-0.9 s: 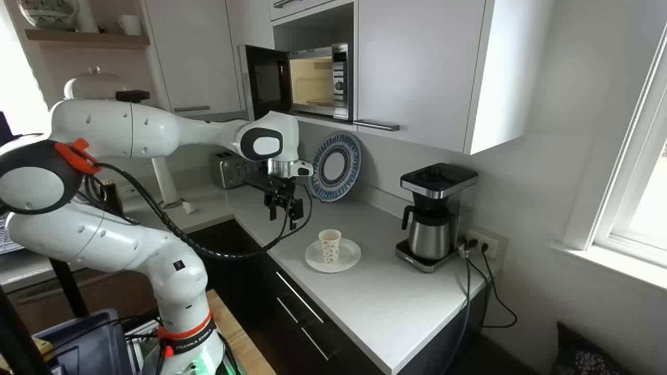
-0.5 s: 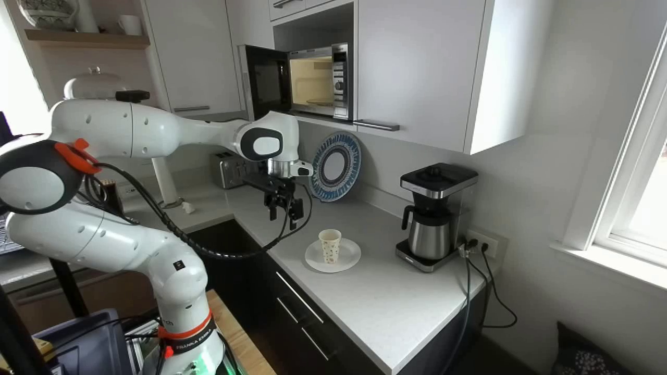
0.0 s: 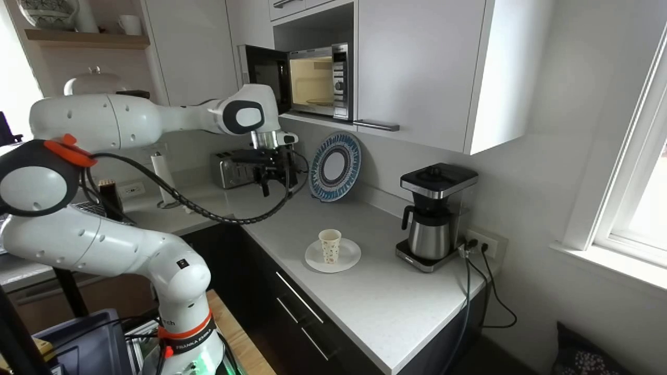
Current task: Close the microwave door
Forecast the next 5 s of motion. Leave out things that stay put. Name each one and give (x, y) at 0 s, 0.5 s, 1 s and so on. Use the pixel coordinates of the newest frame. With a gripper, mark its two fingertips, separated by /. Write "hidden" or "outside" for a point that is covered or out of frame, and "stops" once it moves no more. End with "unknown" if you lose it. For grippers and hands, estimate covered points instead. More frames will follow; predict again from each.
black and silver microwave door: (266, 81) (266, 81) (266, 81) (266, 81) (266, 81) (266, 81) (266, 81) (267, 81) (269, 81) (277, 81) (287, 81)
gripper: (290, 199)/(269, 197) (280, 151)/(257, 156) (278, 144)/(255, 148) (273, 130)/(251, 131) (262, 114)/(240, 109) (260, 102)/(238, 96) (257, 101)/(234, 96) (264, 103)/(243, 103) (273, 97)/(252, 100) (284, 92)/(265, 100) (299, 90)/(283, 100)

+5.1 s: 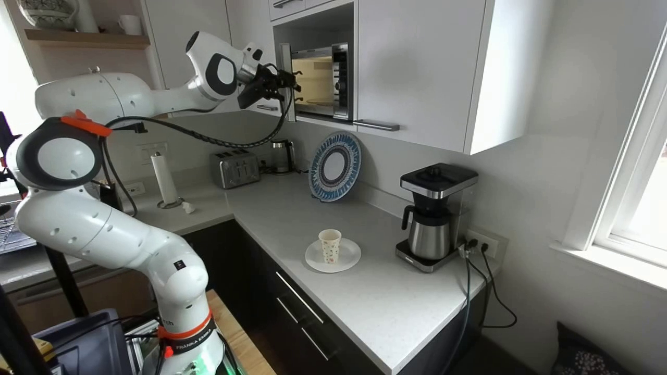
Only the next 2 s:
gripper: (300, 90)/(285, 99) (298, 83)/(287, 92) (288, 80)/(279, 90) (282, 85)/(277, 89) (285, 84)/(285, 84)

